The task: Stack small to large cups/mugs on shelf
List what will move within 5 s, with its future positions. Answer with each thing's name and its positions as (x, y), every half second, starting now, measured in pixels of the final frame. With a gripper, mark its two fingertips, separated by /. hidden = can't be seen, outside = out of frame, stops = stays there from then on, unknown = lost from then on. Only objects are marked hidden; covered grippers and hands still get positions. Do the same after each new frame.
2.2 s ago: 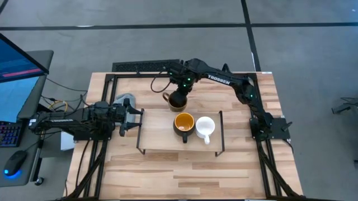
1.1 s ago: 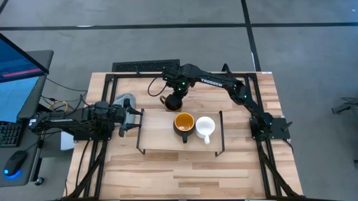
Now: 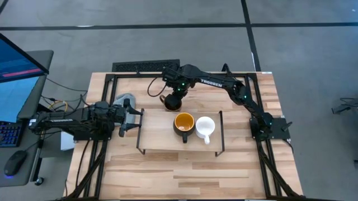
robot's right gripper: (177, 99)/(178, 99) (177, 98)/(177, 98) (173, 103)/(173, 103) (173, 105)/(175, 103) (171, 108)/(175, 103) (171, 108)/(176, 103) (170, 106)/(175, 101) (171, 98)/(176, 93) (181, 78)/(187, 71) (200, 81)/(206, 72) (212, 87)/(217, 78)

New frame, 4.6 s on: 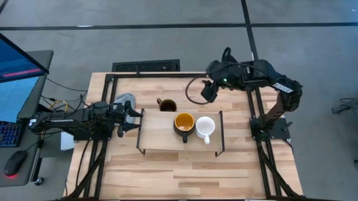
robot's left gripper: (144, 117)/(142, 126) (144, 116)/(142, 126) (143, 114)/(141, 124) (139, 102)/(140, 112) (144, 91)/(144, 100) (150, 88)/(149, 97) (152, 89)/(153, 97) (153, 85)/(152, 94) (158, 91)/(156, 100) (161, 93)/(157, 102) (161, 89)/(157, 98)
robot's right gripper: (203, 81)/(209, 73) (214, 90)/(218, 81) (218, 103)/(221, 94) (217, 109)/(219, 101) (217, 110)/(219, 102) (217, 110)/(219, 103) (217, 111)/(219, 103) (217, 112)/(219, 103) (217, 108)/(220, 101) stops

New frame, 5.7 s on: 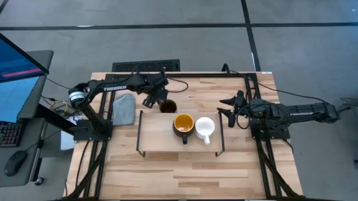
robot's left gripper: (162, 89)/(158, 97) (159, 91)/(155, 98) (163, 96)/(158, 104) (167, 93)/(163, 101) (165, 93)/(161, 101) (168, 96)/(163, 104) (168, 96)/(163, 104) (167, 99)/(164, 103) (165, 101)/(165, 103) (165, 101)/(164, 102) (163, 98)/(163, 100)

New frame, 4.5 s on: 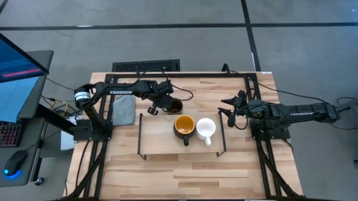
olive-brown mug: (172, 107) (172, 104) (172, 101) (171, 96) (165, 89) (159, 91) (157, 103) (157, 116) (161, 124) stops
robot's left gripper: (165, 101)/(164, 102) (163, 98)/(163, 100) (164, 95)/(163, 97) (161, 89)/(161, 91) (154, 84)/(153, 85) (144, 89)/(144, 91) (143, 106)/(144, 108) (144, 121)/(145, 123) (146, 128)/(147, 130) (147, 128)/(148, 130) (145, 131)/(147, 134)
robot's right gripper: (218, 108)/(221, 101) (218, 108)/(221, 101) (218, 108)/(221, 101) (218, 108)/(221, 101) (219, 106)/(223, 99) (221, 96)/(226, 90) stops

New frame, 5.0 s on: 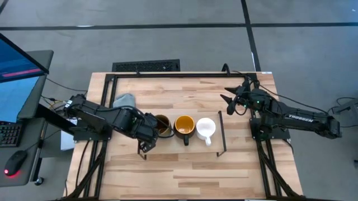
robot's left gripper: (145, 131)/(147, 134) (145, 131)/(147, 134) (146, 135)/(147, 138) (153, 137)/(154, 140) (149, 136)/(150, 139) (148, 138)/(151, 142) (147, 137)/(152, 145) (140, 133)/(146, 141) (147, 121)/(152, 130) (152, 111)/(157, 119) (162, 112)/(163, 122)

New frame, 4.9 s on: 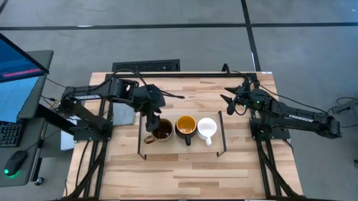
olive-brown mug: (162, 130) (162, 130) (162, 130) (162, 130) (162, 130) (160, 129) (161, 128) (160, 127) (155, 124) (158, 125) (160, 126)
robot's left gripper: (161, 113)/(163, 123) (162, 109)/(162, 120) (162, 112)/(161, 122) (161, 112)/(161, 120) (161, 116)/(161, 120) (161, 118)/(161, 119) (158, 117)/(158, 117) (155, 117)/(155, 117) (150, 113)/(150, 113) (151, 116)/(151, 116) (152, 116)/(152, 116)

